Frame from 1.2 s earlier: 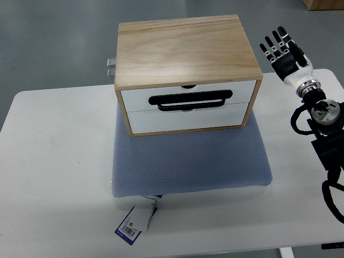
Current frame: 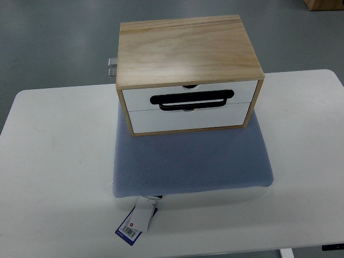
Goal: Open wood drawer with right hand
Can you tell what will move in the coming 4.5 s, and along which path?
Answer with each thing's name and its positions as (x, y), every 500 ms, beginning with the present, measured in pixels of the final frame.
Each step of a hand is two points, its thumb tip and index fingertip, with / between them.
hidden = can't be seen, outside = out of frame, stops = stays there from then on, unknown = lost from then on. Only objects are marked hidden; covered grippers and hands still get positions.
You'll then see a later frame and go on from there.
white-fronted wooden drawer with black handle: (189, 95) (189, 95) (189, 95) (189, 98) (190, 101) (190, 104) (192, 112) (192, 115) stops
five-fingered robot hand: outside (181, 95)/(154, 55) (176, 123)/(153, 87) (181, 137)/(157, 104) (187, 147)/(163, 115) (194, 157)/(169, 126) (196, 171)/(166, 142) (192, 177)/(159, 148) (173, 97)/(138, 58) outside

